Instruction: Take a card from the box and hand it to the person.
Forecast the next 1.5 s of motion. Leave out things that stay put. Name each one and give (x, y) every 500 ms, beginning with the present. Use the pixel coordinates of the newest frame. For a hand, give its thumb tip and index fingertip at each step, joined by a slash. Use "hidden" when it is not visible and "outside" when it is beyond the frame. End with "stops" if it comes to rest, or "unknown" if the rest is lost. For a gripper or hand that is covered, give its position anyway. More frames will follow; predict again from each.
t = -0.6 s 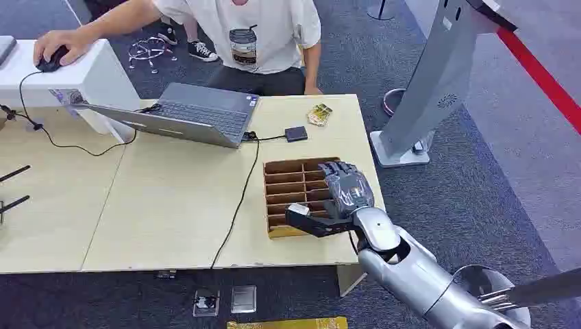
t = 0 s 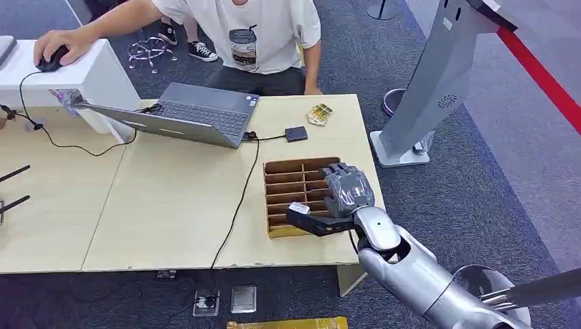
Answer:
human hand on the right: (304, 100)/(311, 107) (304, 100)/(311, 107) (309, 98)/(317, 104) (332, 88)/(342, 87)

